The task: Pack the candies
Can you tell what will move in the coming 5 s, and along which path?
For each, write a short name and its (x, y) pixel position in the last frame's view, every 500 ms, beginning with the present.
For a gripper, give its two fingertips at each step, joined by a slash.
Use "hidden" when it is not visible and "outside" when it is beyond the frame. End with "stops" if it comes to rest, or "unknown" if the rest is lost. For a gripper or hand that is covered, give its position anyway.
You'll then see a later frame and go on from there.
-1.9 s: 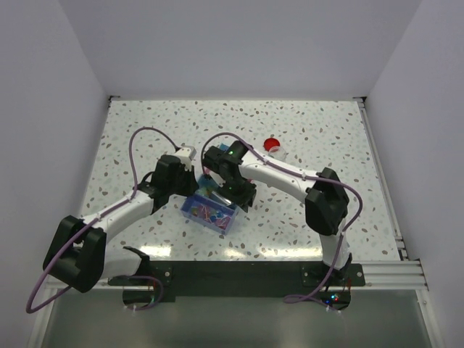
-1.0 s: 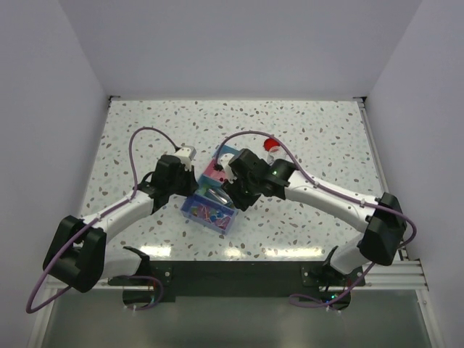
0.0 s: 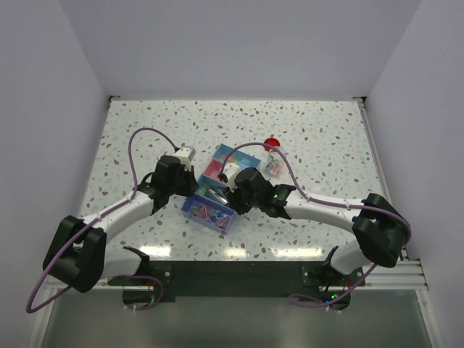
metal scoop: (222, 197) (226, 197) (234, 199) (238, 202) (239, 203) (236, 201) (234, 200) (230, 195) (226, 189) (232, 195) (240, 203)
orange and yellow candies: (207, 191) (209, 192) (212, 193) (216, 196) (219, 199) stops
robot's left gripper: (196, 185)/(198, 185) (196, 185)/(198, 185) (197, 185)/(198, 185) (199, 186)/(200, 187) (202, 188)/(203, 189) (202, 188)/(203, 189) (198, 180)/(206, 183) (202, 176)/(211, 179) (205, 176)/(213, 179) (200, 177)/(209, 180) (197, 178)/(207, 181)
robot's right gripper: (231, 205)/(235, 201) (236, 203)/(238, 201) (248, 202)/(250, 200) (246, 202)/(247, 200) (239, 204)/(240, 202) (235, 200)/(237, 199) (246, 205)/(247, 203) (241, 198)/(243, 196) (237, 191)/(239, 189) (237, 190)/(239, 188) (246, 202)/(247, 200)

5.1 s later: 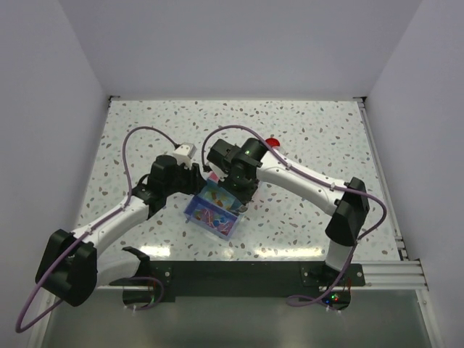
metal scoop: (241, 205) (240, 204) (238, 203) (231, 201) (224, 201) (222, 199) (221, 199) (222, 199) (226, 196) (229, 179) (229, 177)
robot's left gripper: (198, 180)/(206, 182) (201, 185)/(205, 187) (202, 186)/(204, 187) (202, 188)/(204, 188) (202, 187)/(203, 188) (203, 188)/(205, 188) (203, 188)/(205, 188) (204, 188)/(205, 188) (202, 186)/(204, 187) (203, 158)/(214, 161) (210, 162)/(218, 164)
robot's right gripper: (245, 202)/(246, 200) (239, 201)/(240, 199) (238, 201)/(240, 199) (233, 203)/(234, 201) (235, 208)/(236, 206) (235, 213)/(240, 207) (238, 213)/(243, 207) (241, 211)/(242, 210) (247, 207)/(248, 205) (252, 196)/(253, 195) (249, 193)/(250, 192)

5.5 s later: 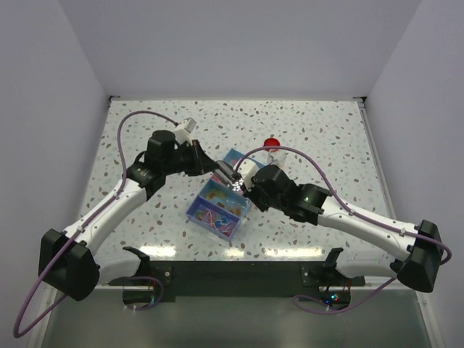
metal scoop: (230, 175) (230, 170) (231, 167) (231, 166) (231, 166) (235, 168) (245, 187) (245, 201) (243, 204) (240, 205) (238, 205)
robot's left gripper: (217, 165)/(218, 165) (209, 160)/(209, 160) (212, 161)/(212, 160) (212, 160)/(212, 160) (211, 160)/(212, 159) (210, 170)/(213, 165) (198, 175)/(209, 173) (200, 182)/(207, 183) (204, 185)/(206, 185) stops
robot's right gripper: (249, 196)/(251, 194) (251, 187)/(263, 175) (245, 183)/(254, 172) (240, 176)/(247, 167) (241, 173)/(243, 171) (246, 173)/(247, 171) (255, 184)/(257, 182) (248, 198)/(250, 196) (245, 201)/(246, 199) (242, 202)/(243, 200) (244, 208)/(245, 206)

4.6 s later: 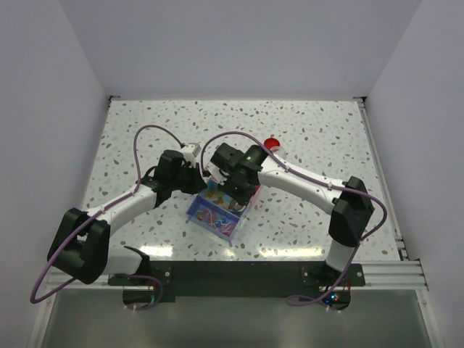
metal scoop: (239, 205) (238, 205) (236, 204) (227, 199) (219, 195) (217, 191) (217, 188) (226, 176) (247, 161) (277, 158) (284, 162)
orange and yellow candies: (219, 199) (218, 197) (216, 196) (213, 195) (211, 192) (211, 189) (212, 185) (222, 174) (245, 161) (275, 158) (284, 164)
robot's left gripper: (206, 186)/(206, 186) (205, 185)/(205, 185) (205, 185)/(205, 185) (205, 184)/(205, 184) (204, 183)/(204, 183) (200, 184)/(200, 184) (195, 183)/(197, 183) (178, 164)/(198, 165) (158, 167)/(183, 166) (151, 164)/(177, 165) (147, 163)/(173, 163)
robot's right gripper: (242, 204)/(243, 202) (244, 208)/(245, 206) (242, 208)/(243, 206) (232, 206)/(233, 204) (232, 209)/(234, 207) (229, 202)/(231, 201) (230, 198)/(231, 196) (234, 191)/(235, 189) (266, 172)/(268, 170) (290, 174)/(292, 173) (299, 175)/(301, 174)

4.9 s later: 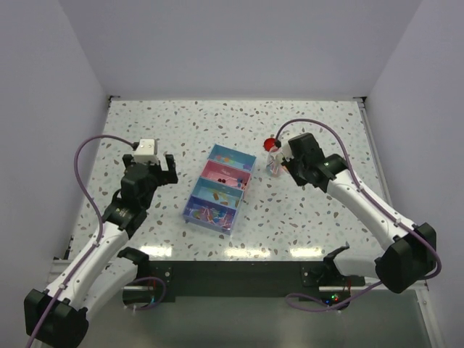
metal scoop: (284, 162) (286, 162) (286, 159) (283, 157) (280, 156) (281, 155) (264, 160) (243, 182) (240, 193) (241, 197) (238, 203)
robot's left gripper: (147, 162)/(173, 163) (145, 164)/(172, 164) (145, 161)/(172, 161) (146, 162)/(173, 162) (147, 162)/(173, 163) (153, 165)/(179, 167) (161, 172)/(185, 175) (176, 184)/(194, 187) (190, 194)/(199, 195) (192, 196)/(203, 198) (188, 207)/(196, 208)
robot's right gripper: (298, 176)/(300, 174) (299, 171)/(301, 170) (303, 168)/(305, 167) (305, 171)/(307, 169) (305, 168)/(307, 167) (302, 171)/(304, 169) (281, 172)/(282, 170) (254, 194)/(255, 193) (258, 200)/(259, 198) (258, 206)/(259, 204) (255, 210)/(256, 208)

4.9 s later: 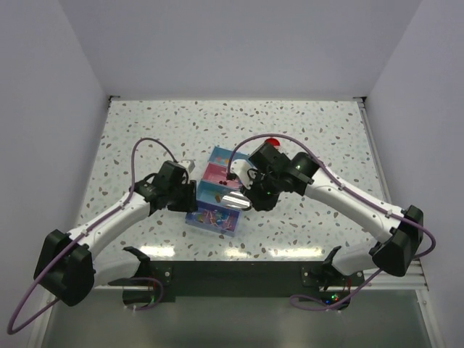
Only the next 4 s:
metal scoop: (239, 202) (233, 217) (230, 213) (224, 194) (221, 187) (223, 184) (224, 182) (224, 180) (224, 178)
robot's left gripper: (187, 207)/(197, 208) (194, 205)/(195, 205) (188, 195)/(201, 199) (184, 175)/(202, 176) (204, 174)/(210, 173) (208, 174)/(208, 174) (207, 169)/(207, 169) stops
robot's right gripper: (256, 208)/(257, 206) (251, 220)/(252, 218) (249, 216)/(250, 214) (243, 204)/(244, 201) (236, 196)/(237, 194) (237, 197)/(238, 195) (243, 199)/(251, 187) (243, 193)/(252, 180) (240, 185)/(244, 179)

